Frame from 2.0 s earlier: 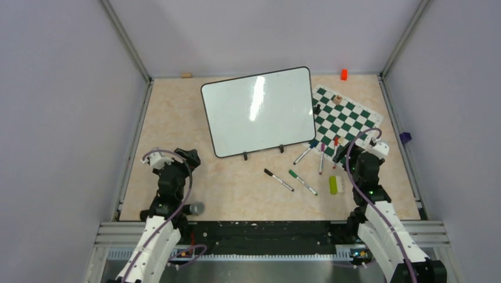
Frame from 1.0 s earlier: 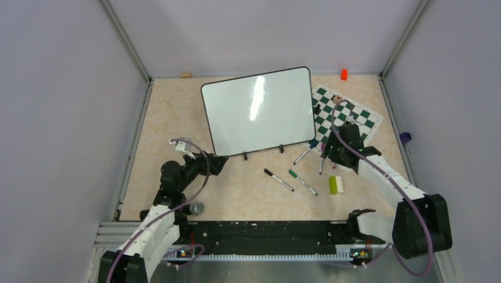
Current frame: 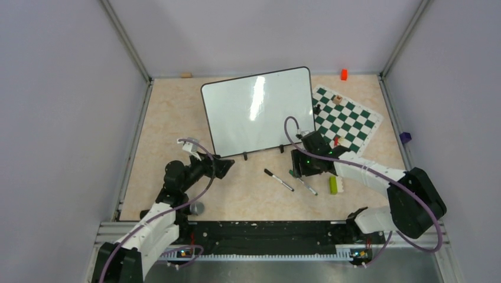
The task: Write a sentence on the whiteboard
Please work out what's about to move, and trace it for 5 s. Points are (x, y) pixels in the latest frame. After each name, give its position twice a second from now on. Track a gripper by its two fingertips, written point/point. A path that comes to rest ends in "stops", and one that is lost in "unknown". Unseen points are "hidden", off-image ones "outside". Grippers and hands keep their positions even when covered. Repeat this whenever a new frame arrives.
green marker body: (305, 184) (302, 186) (289, 179) (277, 169) (271, 166) (270, 168) (269, 162) (265, 145) (261, 137) stops
green marker cap: (293, 174) (295, 173) (280, 163) (269, 152) (263, 149) (262, 151) (259, 146) (251, 130) (247, 125) stops
robot's left gripper: (220, 156)/(233, 160) (223, 157)/(236, 162) (244, 154)/(253, 156) (256, 156)/(261, 153) (262, 152)/(265, 149) (264, 150)/(265, 149) (263, 145)/(263, 145) (255, 128)/(255, 127) (251, 124)/(251, 124) stops
robot's right gripper: (294, 174)/(305, 172) (297, 177)/(297, 177) (284, 170)/(284, 170) (269, 154)/(269, 154) (264, 156)/(265, 155) (264, 157)/(264, 157) (261, 157)/(270, 151) (268, 143)/(272, 142) (261, 140)/(262, 140) stops

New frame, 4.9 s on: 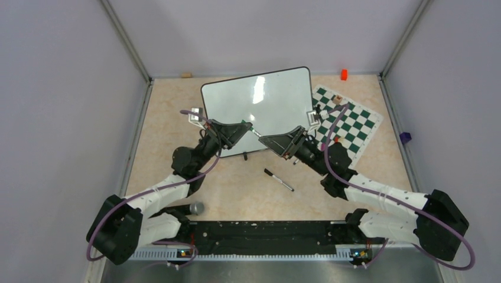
green marker body: (261, 137) (260, 139) (282, 151) (297, 156) (311, 157) (312, 156) (310, 154) (310, 156) (308, 162) (306, 163) (302, 159)
green marker cap: (246, 124) (246, 128) (230, 128) (217, 151) hidden hidden (225, 184) stops
robot's left gripper: (250, 123)/(250, 123) (250, 123)/(250, 123) (229, 122)/(229, 122) (218, 152)/(219, 151) (215, 170)/(215, 169) (218, 178)/(219, 177) (219, 180)/(223, 178) (215, 175)/(233, 171) (216, 167)/(232, 166) (213, 169)/(230, 167) (214, 159)/(231, 160)
robot's right gripper: (260, 137)/(260, 137) (260, 138)/(260, 138) (282, 156)/(282, 156) (300, 154)/(301, 154) (305, 165)/(306, 165) (307, 170)/(308, 170) (304, 168)/(306, 168) (302, 168)/(303, 168) (300, 169)/(301, 169) (298, 168)/(299, 168) (295, 159)/(296, 158)

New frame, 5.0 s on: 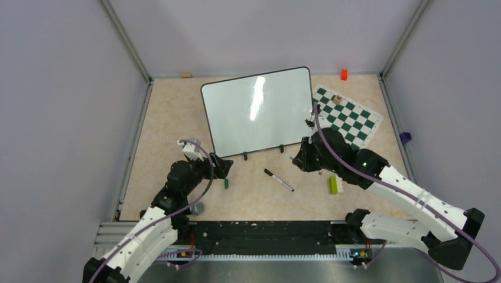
green marker body: (302, 159) (297, 155) (293, 150) (289, 147) (287, 146) (285, 143) (278, 135) (268, 126) (264, 123) (258, 117) (252, 110)
robot's left gripper: (214, 159)/(231, 160) (195, 149)/(214, 148) (187, 140)/(203, 137) (191, 136)/(207, 135) (198, 136)/(213, 137) (197, 115)/(203, 113) (200, 104)/(203, 104) (208, 113)/(211, 114) (215, 115)/(218, 117) (219, 116)/(219, 116) (221, 115)/(221, 115)
robot's right gripper: (295, 160)/(296, 160) (284, 147)/(285, 147) (283, 146)/(284, 146) (283, 145)/(284, 144) (285, 146)/(286, 145) (284, 144)/(285, 144) (276, 135)/(278, 135) (263, 125)/(264, 125) (260, 124)/(261, 123) (254, 118)/(255, 117) (244, 110)/(245, 110)

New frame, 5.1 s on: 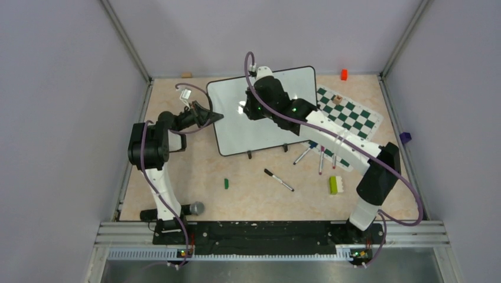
green marker body: (250, 109) (260, 106) (256, 105) (245, 103) (242, 99) (245, 101) (244, 99) (243, 97) stops
whiteboard: (264, 110) (274, 114) stops
robot's left gripper: (223, 115)/(223, 115) (236, 117)/(236, 117) stops
robot's right gripper: (245, 109)/(246, 109) (258, 106)/(259, 106) (249, 104)/(250, 104) (238, 101)/(239, 101) (237, 97)/(238, 97) (240, 99)/(241, 98) (239, 97)/(240, 97) (237, 94)/(238, 93) (236, 97)/(238, 96) (238, 95)/(239, 94) (240, 94)/(241, 94)

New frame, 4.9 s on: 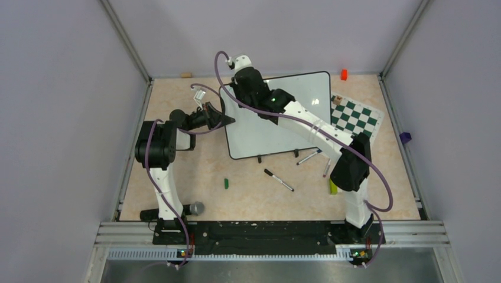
robot's right gripper: (239, 94)/(241, 94) (240, 94)/(241, 94) (240, 92)/(242, 92) (240, 93)/(241, 93) (239, 96)/(240, 95) (239, 96)/(241, 95) (240, 98)/(241, 98) (240, 105)/(242, 104) (239, 105)/(240, 104) (237, 103)/(238, 102) (243, 99)/(244, 98)

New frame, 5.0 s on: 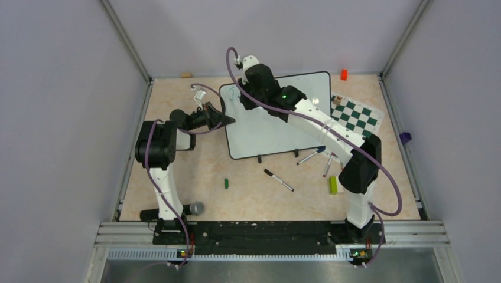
green marker body: (247, 99) (248, 98) (247, 97) (246, 98) (246, 99) (247, 101) (246, 99) (245, 98) (245, 96) (253, 98) (262, 97)
robot's right gripper: (242, 99)/(243, 99) (246, 97)/(248, 96) (246, 98)/(247, 97) (244, 99)/(245, 99) (245, 103)/(246, 103) (247, 102)/(249, 101) (248, 99)/(249, 98) (248, 99)/(249, 98) (244, 97)/(245, 96) (248, 100)/(249, 100) (260, 95)/(261, 95)

